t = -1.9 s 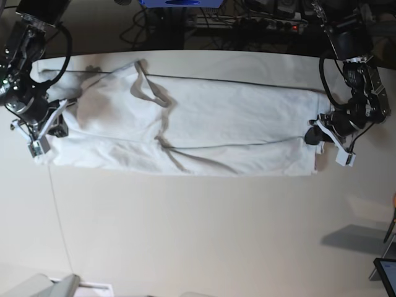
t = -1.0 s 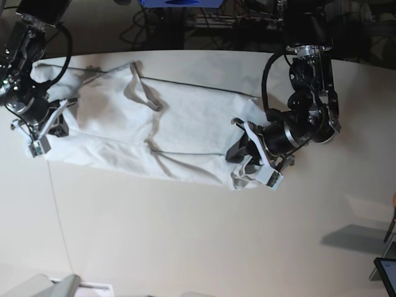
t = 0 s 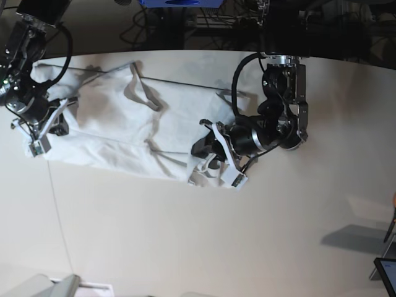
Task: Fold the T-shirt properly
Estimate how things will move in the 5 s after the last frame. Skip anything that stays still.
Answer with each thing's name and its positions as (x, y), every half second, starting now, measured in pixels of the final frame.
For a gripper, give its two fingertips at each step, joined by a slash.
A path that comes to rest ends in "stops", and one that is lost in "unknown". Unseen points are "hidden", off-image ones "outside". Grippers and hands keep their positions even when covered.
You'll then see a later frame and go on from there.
white T-shirt: (141, 125) (140, 125) (140, 125) (140, 125) (140, 125) (140, 125) (140, 125) (140, 125) (140, 125) (140, 125) (156, 126)
robot's left gripper: (196, 148)/(193, 146) (172, 154)/(160, 146) (180, 184)/(176, 180) (288, 144)/(288, 144) (340, 125)/(340, 125) (339, 122)/(339, 122) (339, 122)/(339, 122) (315, 131)/(315, 131) (242, 144)/(242, 144) (240, 139)/(240, 139) (278, 132)/(278, 132)
robot's right gripper: (70, 132)/(69, 132) (70, 132)/(69, 132) (70, 136)/(69, 136) (118, 154)/(118, 154) (184, 153)/(184, 154) (208, 159)/(208, 159) (187, 148)/(187, 148) (185, 160)/(185, 160) (106, 167)/(106, 167) (83, 147)/(83, 147) (63, 147)/(63, 147)

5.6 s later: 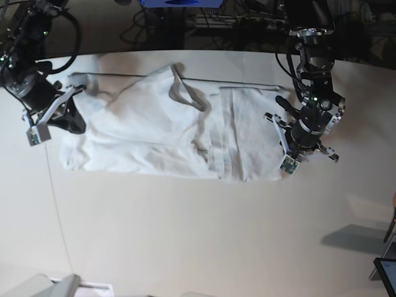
white T-shirt: (175, 127) (175, 127) (175, 127) (175, 127) (175, 127) (176, 127) (175, 126) (164, 130) (147, 137) (137, 143) (137, 145)
robot's left gripper: (287, 153)/(287, 153) (337, 113)/(337, 113) (332, 113)/(332, 113) (294, 130)/(294, 130) (293, 133)/(293, 133) (289, 134)/(289, 134) (275, 139)/(275, 139) (244, 138)/(244, 138) (213, 137)/(213, 137) (180, 135)/(180, 135) (180, 136)/(180, 136)
robot's right gripper: (86, 130)/(85, 130) (61, 120)/(39, 121) (68, 122)/(47, 119) (80, 126)/(61, 124) (93, 127)/(75, 127) (104, 120)/(90, 121) (108, 114)/(106, 114) (94, 117)/(92, 117) (80, 146)/(78, 146) (112, 154)/(110, 153) (131, 152)/(129, 152)

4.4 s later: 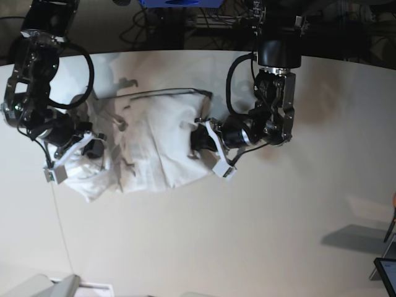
white T-shirt: (137, 142) (136, 145) (142, 145) (142, 145) (143, 145) stops
robot's left gripper: (186, 138)/(186, 138) (180, 136)/(180, 136) (180, 138)/(180, 138) (181, 138)/(181, 138) (182, 139)/(182, 139) (199, 145)/(199, 145) (234, 150)/(234, 150) (252, 157)/(251, 157) (261, 156)/(261, 156) stops
robot's right gripper: (106, 151)/(104, 151) (126, 154)/(123, 153) (144, 151)/(141, 151) (155, 148)/(152, 148) (184, 137)/(162, 139) (203, 143)/(171, 148) (212, 145)/(180, 150) (216, 139)/(188, 144) (152, 153)/(150, 153) (144, 187)/(142, 187) (191, 157)/(190, 157)

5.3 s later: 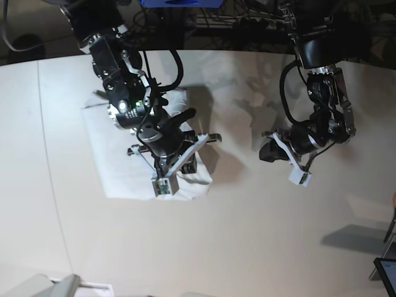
white T-shirt: (146, 147) (146, 147) (146, 147) (146, 147) (146, 147) (149, 154) (153, 175) (155, 181) stops
robot's left gripper: (260, 153)/(260, 153) (254, 148)/(254, 148) (213, 109)/(213, 109) (138, 100)/(138, 100) (151, 103)/(151, 103) (177, 111)/(177, 111) (201, 159)/(201, 159) (221, 194)/(221, 194) (231, 145)/(231, 145) (200, 180)/(200, 180) (190, 212)/(190, 212)
robot's right gripper: (197, 166)/(195, 166) (127, 164)/(125, 164) (86, 144)/(84, 144) (76, 126)/(74, 126) (76, 129)/(75, 129) (75, 128)/(73, 128) (86, 124)/(84, 123) (79, 155)/(77, 155) (77, 192)/(75, 192) (81, 195)/(80, 195) (94, 168)/(92, 168)

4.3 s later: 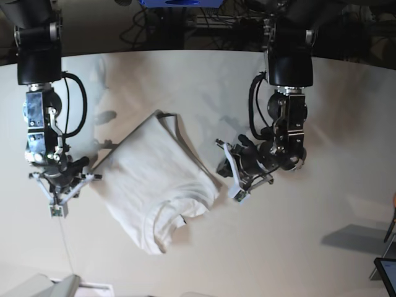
robot's left gripper: (221, 165)/(221, 165) (194, 199)/(193, 199) (168, 219)/(167, 219) (211, 228)/(211, 228) (158, 192)/(158, 192) (180, 185)/(180, 185) (189, 186)/(189, 186) (193, 195)/(193, 195) (182, 197)/(182, 197) (191, 196)/(191, 196) (198, 206)/(198, 206)
robot's right gripper: (81, 194)/(79, 194) (87, 178)/(86, 178) (107, 156)/(106, 156) (104, 186)/(102, 186) (109, 190)/(107, 190) (115, 183)/(113, 183) (103, 174)/(102, 174) (99, 180)/(97, 180) (131, 180)/(129, 180) (127, 158)/(125, 158) (116, 185)/(115, 185)

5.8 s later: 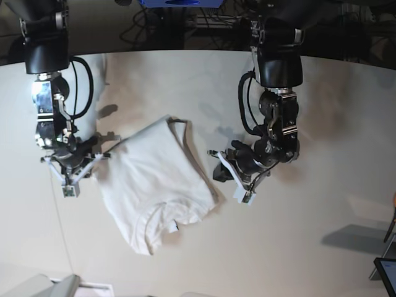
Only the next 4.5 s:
robot's left gripper: (214, 173)/(214, 173) (189, 194)/(189, 194) (190, 215)/(190, 215) (202, 189)/(202, 189) (200, 171)/(200, 171) (236, 168)/(236, 168) (262, 181)/(262, 181) (197, 214)/(197, 214) (173, 192)/(173, 192) (184, 186)/(184, 185)
robot's right gripper: (93, 173)/(91, 173) (102, 162)/(101, 162) (123, 150)/(123, 150) (99, 161)/(98, 161) (111, 152)/(110, 152) (109, 147)/(109, 147) (100, 180)/(100, 180) (130, 199)/(130, 199) (128, 206)/(127, 206) (127, 192)/(127, 192)

